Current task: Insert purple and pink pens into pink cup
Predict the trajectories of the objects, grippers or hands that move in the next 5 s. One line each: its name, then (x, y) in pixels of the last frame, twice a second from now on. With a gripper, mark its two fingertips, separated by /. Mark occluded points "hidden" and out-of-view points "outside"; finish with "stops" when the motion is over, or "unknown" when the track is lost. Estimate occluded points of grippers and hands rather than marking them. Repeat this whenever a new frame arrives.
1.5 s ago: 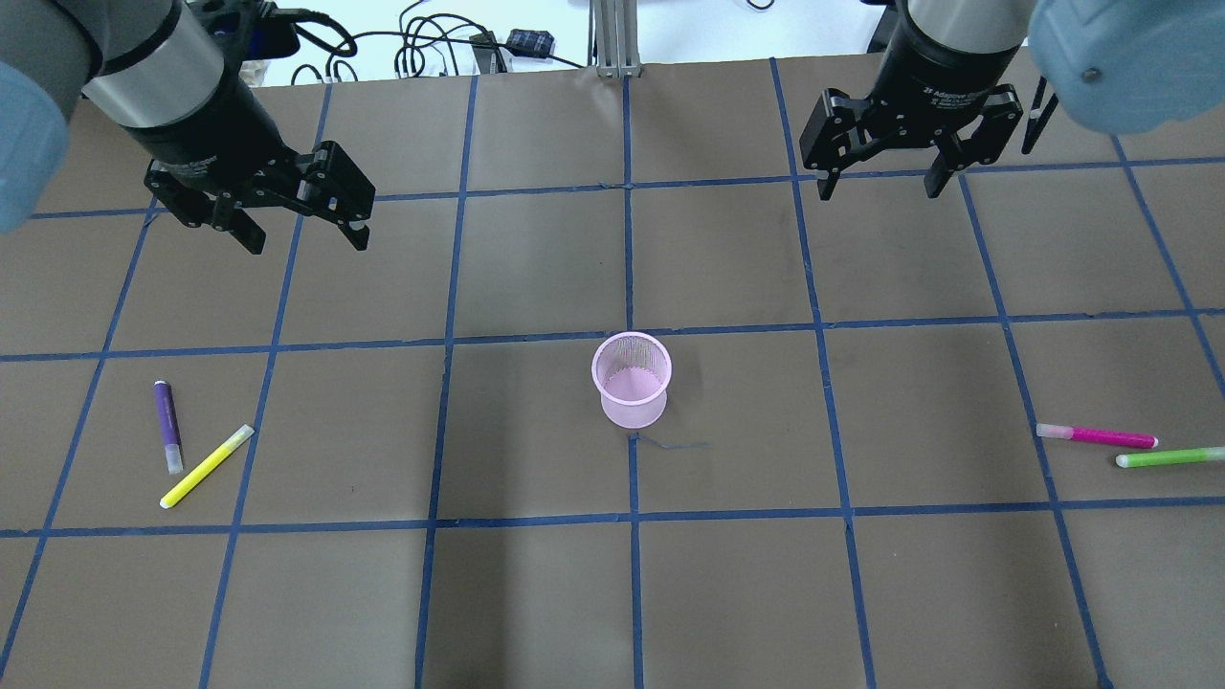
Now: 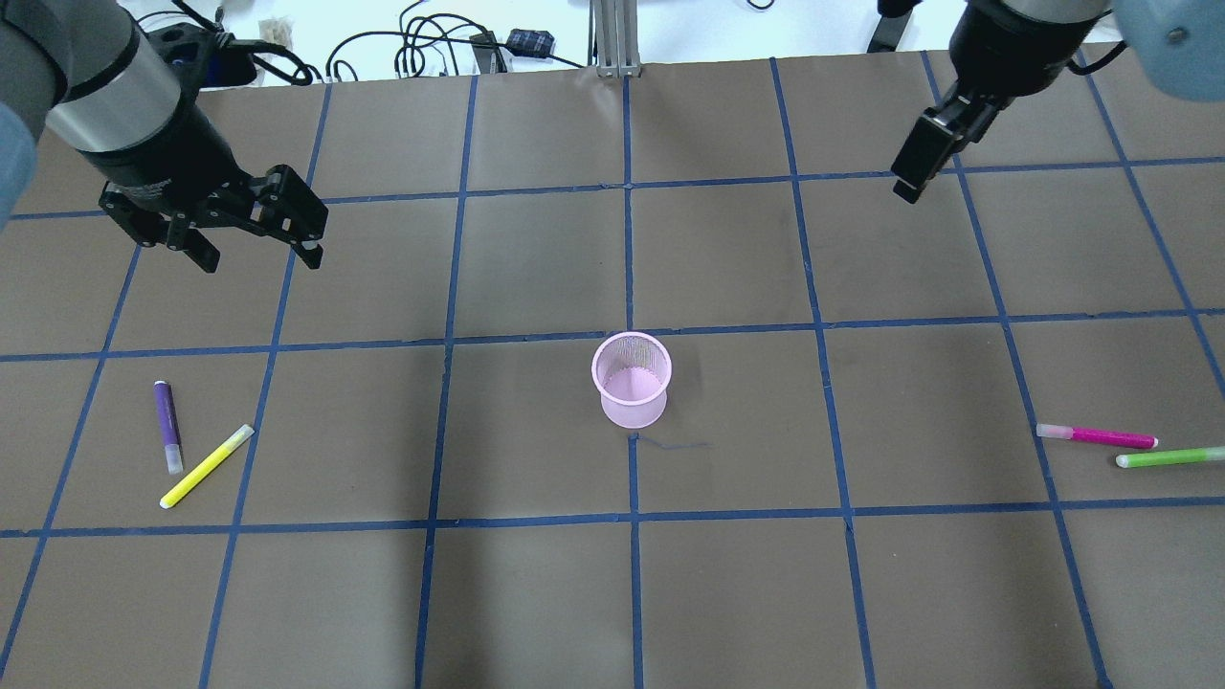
purple pen: (168, 427) (168, 427) (168, 427) (168, 427) (168, 427) (168, 427) (168, 427) (168, 427) (169, 427) (161, 420) (128, 397)
pink pen: (1097, 436) (1097, 436) (1097, 436) (1097, 436) (1097, 436) (1097, 436) (1097, 435) (1097, 429) (1091, 415) (1041, 387) (946, 374)
robot's left gripper: (220, 267)/(314, 262) (113, 277)/(203, 256) (65, 310)/(147, 280) (81, 355)/(153, 323) (92, 377)/(161, 347) (114, 386)/(179, 358) (132, 394)/(191, 368) (147, 394)/(183, 378) (155, 401)/(185, 388) (159, 401)/(171, 395) (113, 363)/(126, 358)
robot's right gripper: (910, 195)/(969, 140) (1083, 237)/(1095, 169) (1154, 370)/(1134, 303) (1114, 452)/(1093, 382) (1101, 471)/(1079, 401) (1101, 462)/(1082, 398) (1097, 454)/(1084, 407) (1091, 437)/(1088, 424) (1090, 422)/(1088, 409) (1056, 393)/(1053, 379) (945, 384)/(941, 370)

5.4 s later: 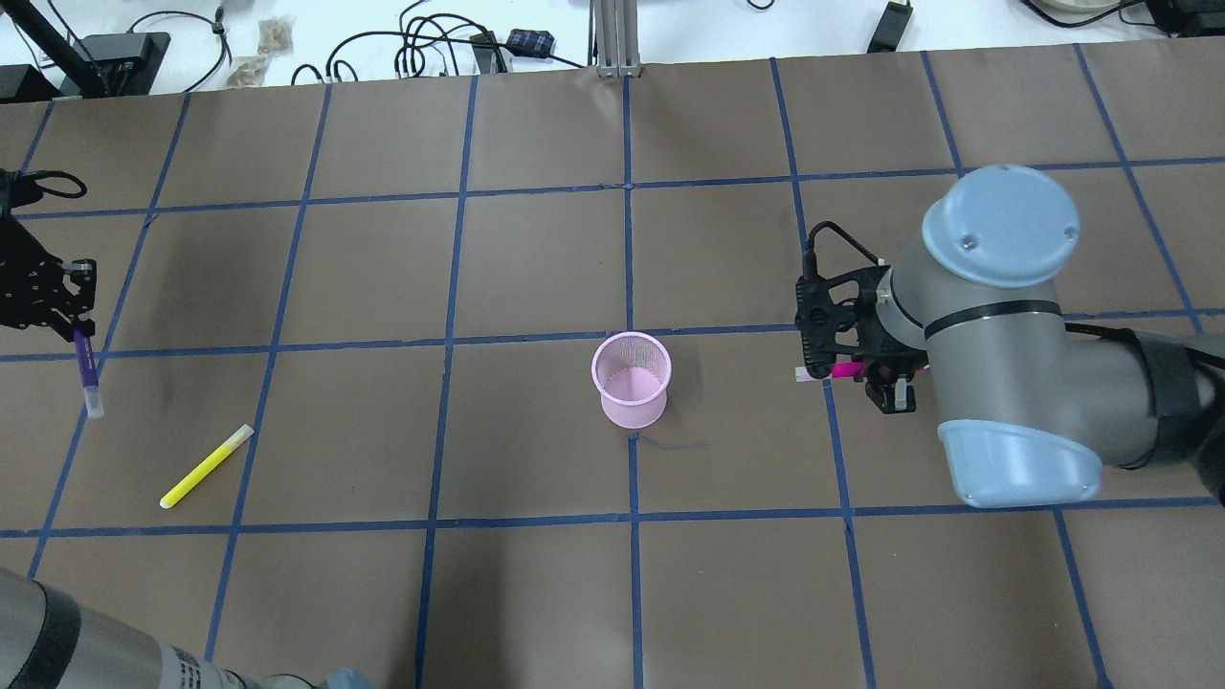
purple pen: (86, 369) (84, 369) (82, 371) (82, 368) (81, 367) (83, 357) (125, 307) (261, 237) (448, 230) (536, 267) (597, 298)
pink pen: (859, 367) (769, 350) hidden (655, 362) (653, 363) (645, 374) stops
robot's left gripper: (79, 338)/(93, 334) (75, 336)/(89, 331) (73, 337)/(88, 333) (73, 334)/(88, 330) (72, 333)/(86, 329) (76, 324)/(90, 320) (103, 269)/(118, 266) (248, 183)/(263, 180) (425, 179)/(439, 176) (532, 216)/(546, 211) (585, 265)/(599, 260)
robot's right gripper: (864, 376)/(862, 362) (771, 358)/(771, 344) (689, 351)/(692, 337) (658, 369)/(660, 355) (655, 370)/(656, 356) (651, 379)/(654, 343) (663, 346)/(676, 267) (759, 277)/(794, 199) (804, 233)/(874, 175) (801, 223)/(892, 192) (803, 222)/(900, 201)

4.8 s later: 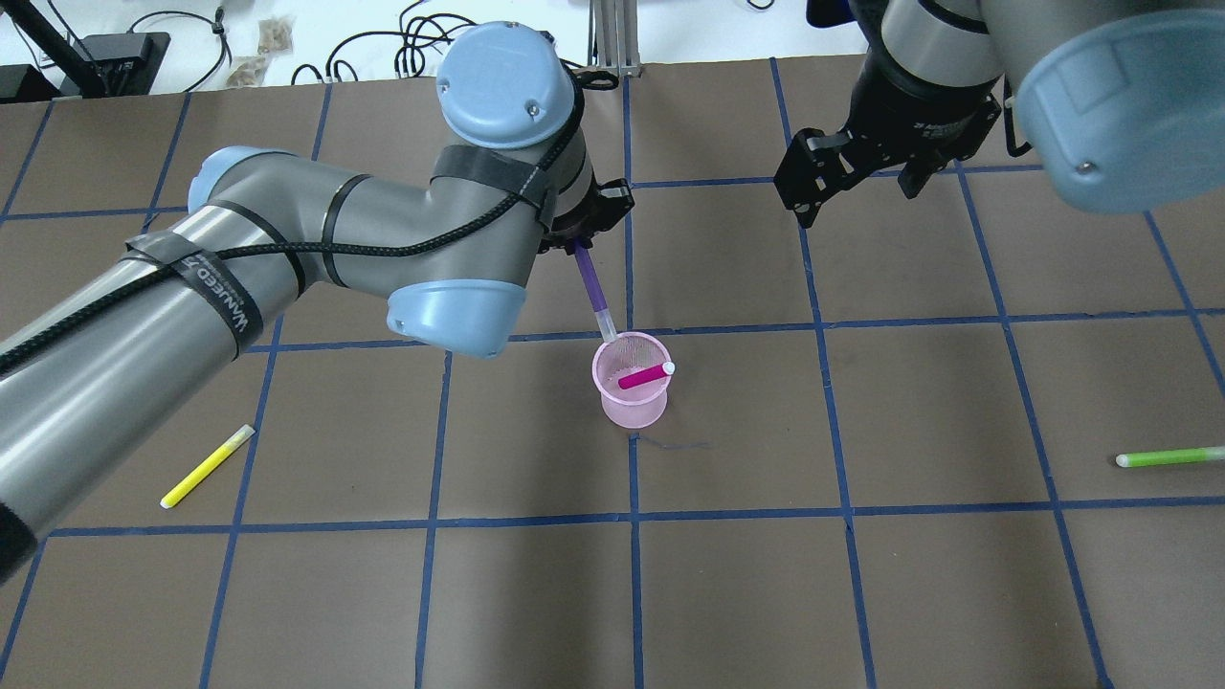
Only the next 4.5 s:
purple pen: (593, 291) (604, 313) (614, 334) (618, 342) (620, 349) (622, 364) stops
robot's left gripper: (572, 247)/(586, 242) (596, 287)/(610, 283) (598, 298)/(611, 294) (596, 301)/(610, 296) (600, 309)/(616, 303) (583, 319)/(653, 294) (525, 271)/(600, 249) (423, 241)/(504, 230) (313, 257)/(402, 249) (246, 273)/(343, 272)
robot's right gripper: (803, 219)/(899, 193) (801, 210)/(902, 206) (799, 186)/(901, 194) (798, 185)/(899, 193) (798, 184)/(899, 193) (799, 185)/(900, 193) (798, 186)/(899, 193) (800, 186)/(901, 193) (833, 179)/(940, 178) (815, 205)/(922, 205)

